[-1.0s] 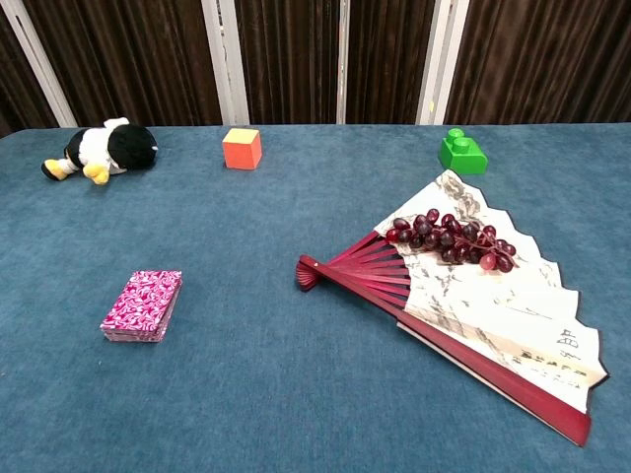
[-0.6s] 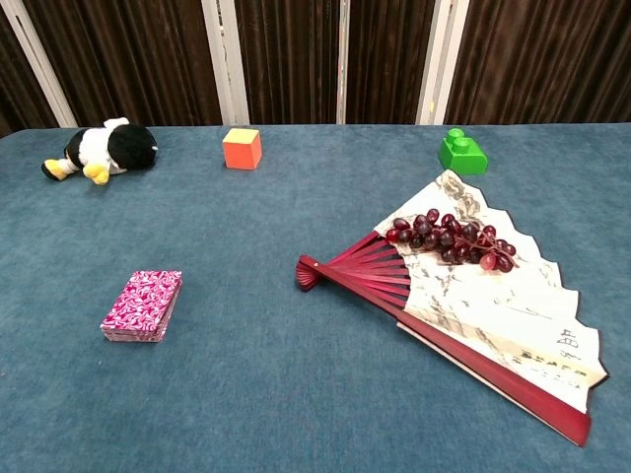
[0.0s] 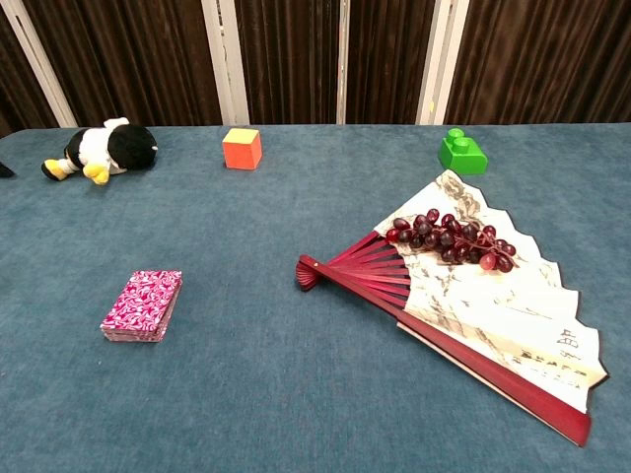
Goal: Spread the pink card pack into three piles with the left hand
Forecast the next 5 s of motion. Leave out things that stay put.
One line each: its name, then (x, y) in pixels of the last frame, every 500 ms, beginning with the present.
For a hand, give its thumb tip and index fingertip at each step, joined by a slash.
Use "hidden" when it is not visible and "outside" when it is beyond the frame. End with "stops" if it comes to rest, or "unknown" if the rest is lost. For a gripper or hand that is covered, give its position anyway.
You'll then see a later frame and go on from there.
pink patterned card pile: (143, 302) (143, 302) (143, 302) (144, 302) (145, 302) (147, 306) (155, 252) (87, 262) (73, 284) stops
left robot hand: outside (109, 332)/(158, 254) (128, 333)/(171, 261) (134, 338)/(172, 270) (136, 339)/(175, 270) (133, 344)/(169, 277) (143, 288)/(175, 221) (74, 299)/(108, 233) (39, 324)/(87, 240) (62, 307)/(107, 223) (114, 336)/(163, 249)

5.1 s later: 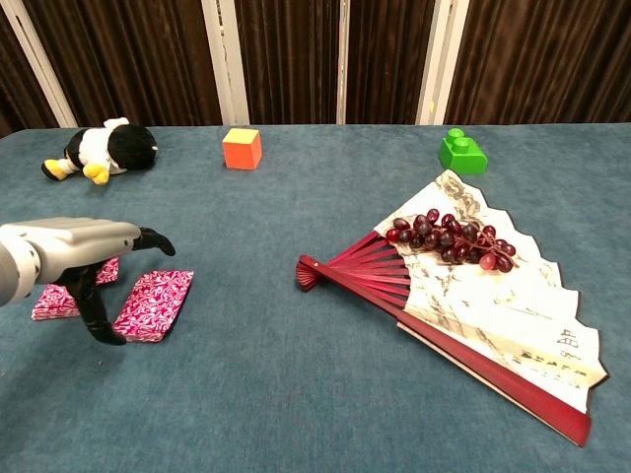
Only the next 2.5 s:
pink patterned card pile: (152, 305) (154, 309) (174, 297) (203, 285) (231, 303) (230, 303)
left robot hand: (124, 342)/(174, 254) (137, 345)/(172, 279) (160, 333)/(191, 266) (189, 322)/(219, 249) (198, 329)/(240, 234) (172, 277)/(214, 170)

